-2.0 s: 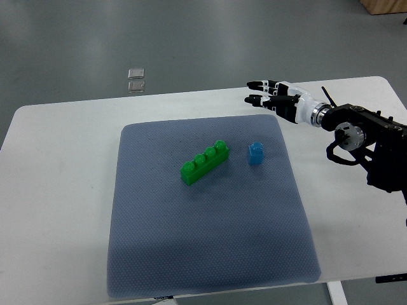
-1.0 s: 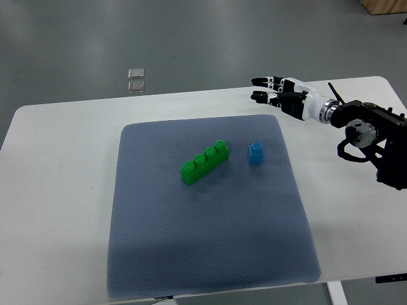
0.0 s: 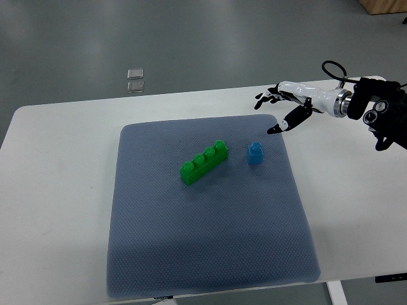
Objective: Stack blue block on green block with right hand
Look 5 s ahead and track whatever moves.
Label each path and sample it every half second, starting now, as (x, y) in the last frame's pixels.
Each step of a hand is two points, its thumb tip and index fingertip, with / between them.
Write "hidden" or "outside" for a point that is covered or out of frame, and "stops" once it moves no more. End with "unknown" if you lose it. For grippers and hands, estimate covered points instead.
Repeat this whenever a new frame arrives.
small blue block: (256, 154) (256, 154) (256, 154) (256, 154) (256, 154) (256, 154) (255, 154) (255, 154) (248, 152) (232, 147) (216, 143)
white and black robot hand: (268, 132)/(255, 108) (265, 152)/(249, 131) (260, 157)/(245, 136) (257, 161)/(242, 140) (257, 160)/(243, 143) (257, 159)/(244, 146) (257, 159)/(244, 148) (256, 158)/(243, 149) (249, 157)/(236, 149) (234, 153)/(221, 146) (220, 149)/(205, 142)

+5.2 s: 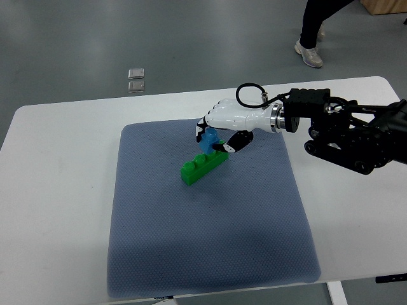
small blue block: (209, 141) (210, 143) (212, 146) (213, 148) (213, 149) (212, 151) (214, 149) stops
white and black robot hand: (214, 147)/(198, 141) (215, 149)/(200, 143) (215, 150)/(201, 146) (216, 152)/(202, 148) (216, 153)/(202, 150) (215, 155)/(201, 152) (219, 157)/(202, 150) (221, 157)/(202, 148) (217, 155)/(195, 143) (202, 139)/(181, 118) (207, 99)/(193, 70)

